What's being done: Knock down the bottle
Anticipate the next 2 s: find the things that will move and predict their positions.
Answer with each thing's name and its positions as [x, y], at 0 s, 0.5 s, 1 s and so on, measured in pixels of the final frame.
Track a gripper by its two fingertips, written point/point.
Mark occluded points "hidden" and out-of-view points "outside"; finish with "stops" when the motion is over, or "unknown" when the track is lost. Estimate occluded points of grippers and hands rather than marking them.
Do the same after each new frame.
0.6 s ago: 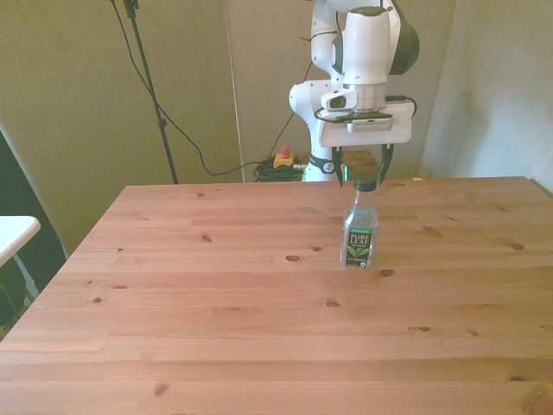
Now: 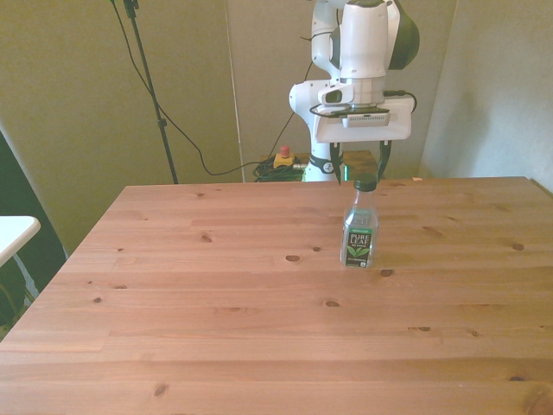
robot gripper: [340, 185]/[378, 183] [349, 181]/[374, 181] [356, 180]/[367, 180] [359, 187]/[363, 187] [364, 198]/[367, 198]

